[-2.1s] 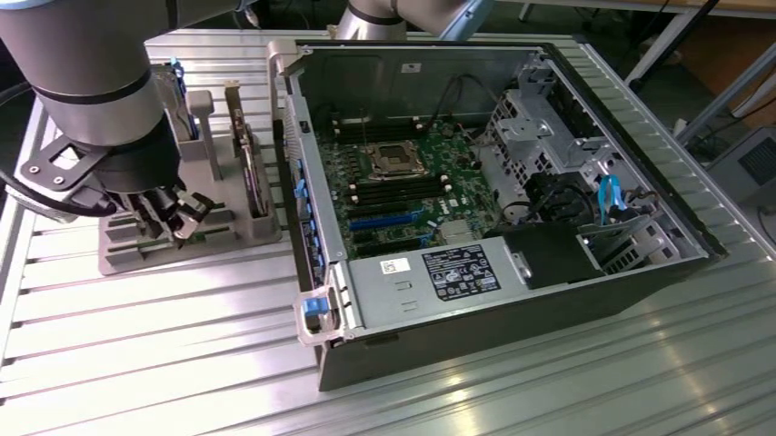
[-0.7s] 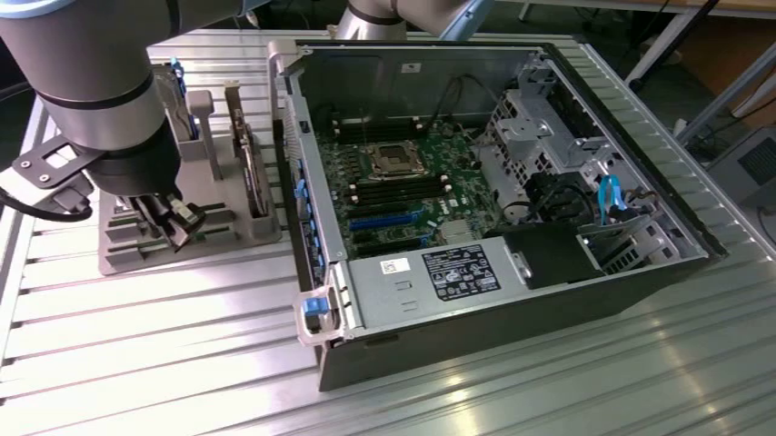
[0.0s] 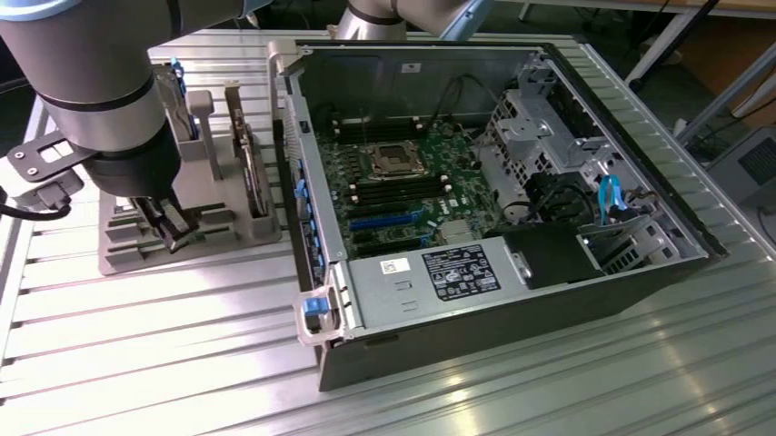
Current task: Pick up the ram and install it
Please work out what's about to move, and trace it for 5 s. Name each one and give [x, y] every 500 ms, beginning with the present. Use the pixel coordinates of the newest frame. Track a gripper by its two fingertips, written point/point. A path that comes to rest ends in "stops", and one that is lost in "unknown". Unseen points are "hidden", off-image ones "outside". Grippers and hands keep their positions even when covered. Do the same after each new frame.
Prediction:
green RAM stick: [170, 240] [170, 240] [170, 240] [170, 240] [170, 240] [170, 240] [170, 240] [169, 238] [168, 237] [163, 229] [156, 216]
robot gripper: [172, 251]/[156, 234] [169, 251]/[157, 233] [166, 252]/[158, 232] [164, 252]/[158, 232] [161, 251]/[157, 231] [160, 251]/[156, 231] [162, 252]/[159, 233] [162, 247]/[160, 236] [160, 243]/[159, 237] [155, 233]/[153, 227] [146, 219]/[145, 213]

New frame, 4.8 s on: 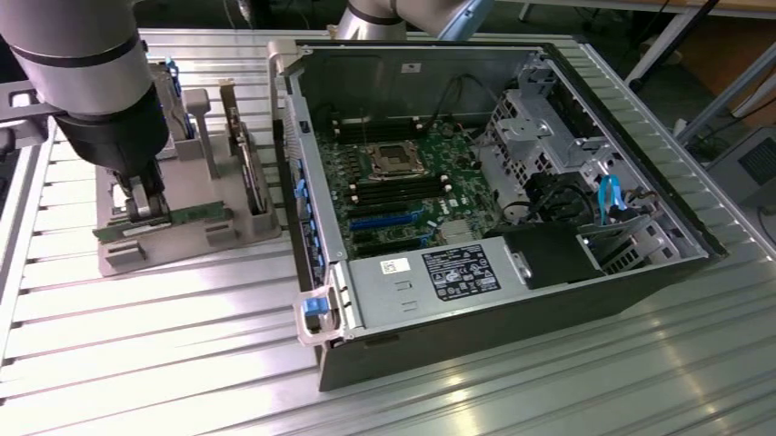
green RAM stick: [160, 223] [150, 206] [141, 190] [132, 173] [123, 156] [112, 137] [100, 120] [97, 112] [118, 111] [140, 109] [152, 109]
robot gripper: [150, 226]/[149, 220] [140, 208]/[139, 202] [131, 190]/[130, 184] [127, 172]/[125, 166] [122, 154]/[120, 148] [114, 133]/[113, 127] [105, 115]/[104, 109] [103, 107]/[101, 101] [122, 107]/[122, 101] [143, 106]/[143, 100] [155, 105]/[155, 99]

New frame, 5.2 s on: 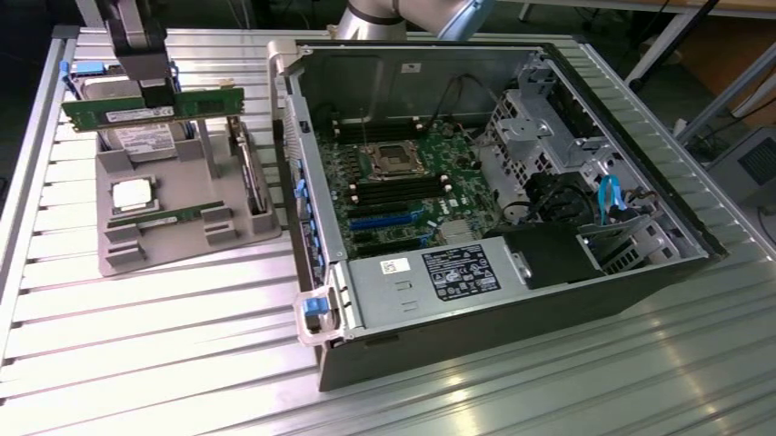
green RAM stick: [155, 109] [170, 108] [185, 108] [199, 107] [214, 106] [228, 106] [245, 105] [261, 105] [275, 105] [291, 104] [309, 103]
robot gripper: [159, 105]/[159, 99] [175, 105]/[175, 99] [190, 104]/[190, 98] [204, 103]/[204, 97] [219, 103]/[219, 97] [232, 102]/[232, 96] [250, 102]/[249, 96] [266, 102]/[265, 96] [280, 101]/[279, 95] [297, 100]/[296, 94] [315, 99]/[314, 93]

